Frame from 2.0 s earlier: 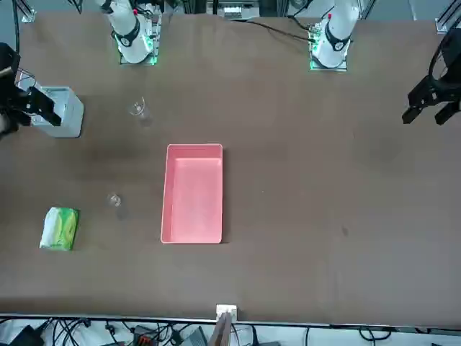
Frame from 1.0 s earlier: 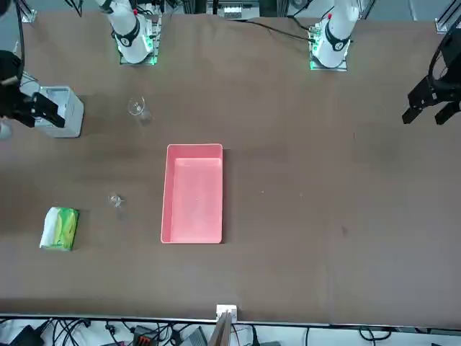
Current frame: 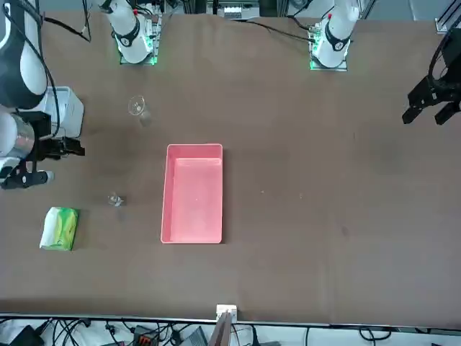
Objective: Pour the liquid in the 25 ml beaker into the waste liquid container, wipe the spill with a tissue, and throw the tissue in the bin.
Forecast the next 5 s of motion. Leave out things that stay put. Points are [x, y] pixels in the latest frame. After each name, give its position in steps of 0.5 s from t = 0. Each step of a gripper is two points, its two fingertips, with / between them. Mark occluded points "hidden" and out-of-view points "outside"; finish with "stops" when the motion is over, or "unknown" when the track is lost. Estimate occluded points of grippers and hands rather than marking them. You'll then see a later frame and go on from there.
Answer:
left gripper: [84, 152]/[60, 156] [85, 167]/[62, 177] [87, 168]/[70, 187] [90, 164]/[77, 188] [94, 161]/[84, 187] [97, 163]/[90, 189] [99, 170]/[95, 195] [106, 176]/[103, 201] [109, 181]/[106, 206] [111, 186]/[108, 211] [114, 188]/[110, 212]

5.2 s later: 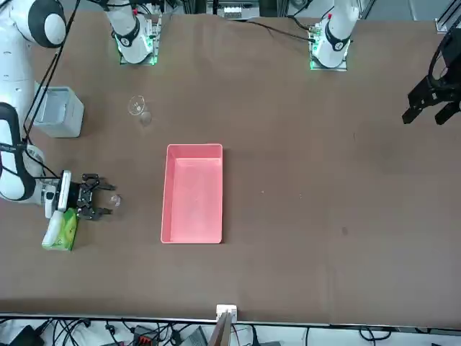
small glass beaker: [115, 200] [115, 200] [115, 200] [115, 200] [115, 200] [115, 200] [115, 201] [114, 202] [112, 204] [107, 208] [106, 209]
left gripper: [115, 188]/[112, 212] [116, 188]/[113, 212] [117, 188]/[114, 212] [118, 189]/[115, 213] [120, 190]/[117, 213] [121, 190]/[119, 213] [122, 193]/[120, 211] [122, 195]/[120, 210] [120, 197]/[118, 213] [114, 200]/[112, 216] [112, 201]/[111, 218]

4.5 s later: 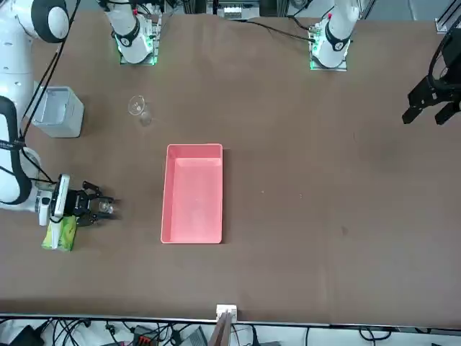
small glass beaker: [107, 208] [106, 209] [104, 210] [116, 210] [131, 210] [149, 210] [158, 209] [164, 207] hidden hidden hidden
left gripper: [114, 200]/[112, 216] [112, 201]/[111, 218] [111, 201]/[109, 219] [122, 201]/[121, 220] [137, 202]/[136, 221] [155, 202]/[153, 221] [163, 201]/[161, 219] [167, 198]/[165, 217] [163, 195]/[161, 213] [160, 190]/[158, 208] [156, 186]/[155, 204]

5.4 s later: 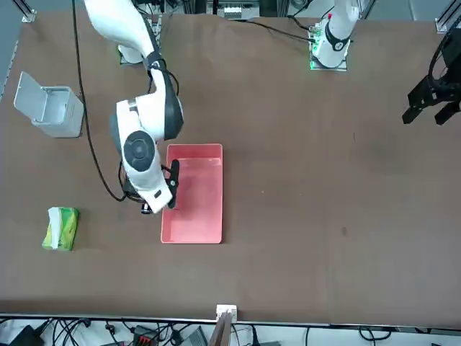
left gripper: [155, 183]/[153, 201] [155, 182]/[153, 200] [155, 182]/[153, 199] [155, 181]/[153, 198] [156, 180]/[156, 196] [158, 178]/[158, 195] [159, 177]/[159, 192] [160, 176]/[160, 192] [158, 177]/[157, 194] [149, 181]/[148, 199] [140, 185]/[137, 204]

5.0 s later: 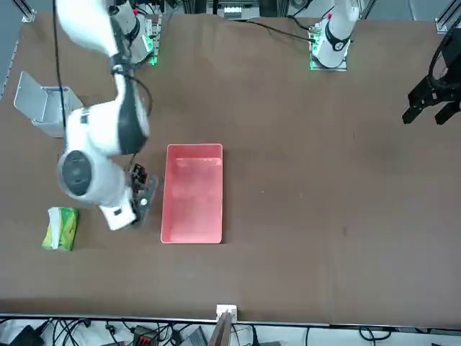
small glass beaker: hidden [135, 205] [128, 206] [122, 203] [113, 196] [110, 192] [112, 190] stops
left gripper: [140, 185]/[137, 204] [144, 195]/[137, 215] [135, 196]/[131, 216] [129, 192]/[128, 211] [120, 188]/[118, 205] [117, 184]/[115, 201] [119, 182]/[117, 199] [120, 181]/[119, 197] [121, 179]/[119, 199] [120, 177]/[117, 200] [113, 177]/[109, 200]

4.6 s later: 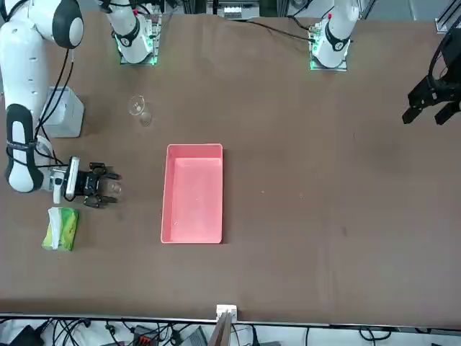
left gripper: [120, 177]/[117, 200] [111, 177]/[107, 200] [87, 170]/[81, 194] [70, 172]/[61, 197] [57, 181]/[44, 206] [53, 199]/[34, 220] [55, 207]/[34, 220] [61, 210]/[41, 217] [62, 212]/[45, 216] [60, 214]/[48, 217] [58, 216]/[50, 217]

